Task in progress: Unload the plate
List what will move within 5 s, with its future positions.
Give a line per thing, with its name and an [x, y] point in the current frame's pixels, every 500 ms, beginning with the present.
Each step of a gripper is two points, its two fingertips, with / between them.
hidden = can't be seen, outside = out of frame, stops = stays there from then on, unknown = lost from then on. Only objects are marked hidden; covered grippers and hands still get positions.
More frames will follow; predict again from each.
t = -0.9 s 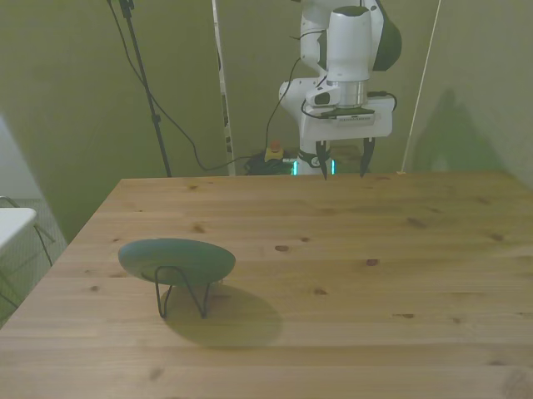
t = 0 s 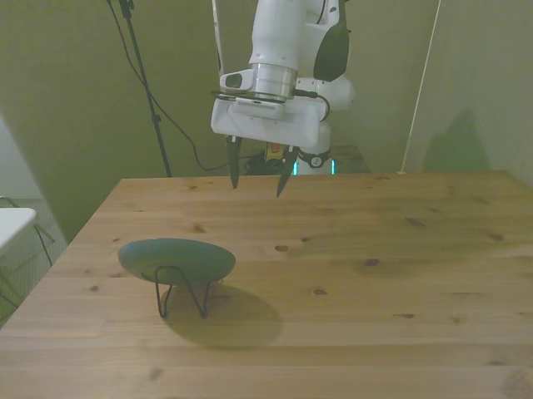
gripper: [243, 184]/[283, 191] [213, 187]/[256, 203] [221, 206]/[263, 222] [189, 227]/[232, 248] [205, 236]/[248, 255] [214, 246]/[258, 263] [217, 253]/[261, 265] [218, 262]/[264, 274] [232, 265]/[256, 270] [241, 264]/[248, 266] [241, 259]/[241, 259]

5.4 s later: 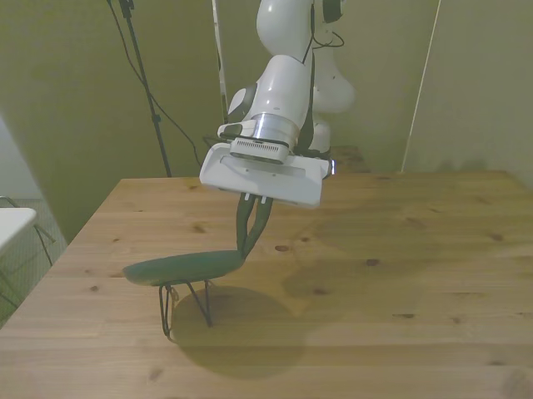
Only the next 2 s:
teal plate: [183, 268] [209, 257] [250, 239] [270, 233] [256, 239]
gripper: [245, 254]/[245, 254] [270, 235]/[270, 235] [310, 206]/[310, 206] [324, 212]/[324, 212] [298, 229]/[298, 229]

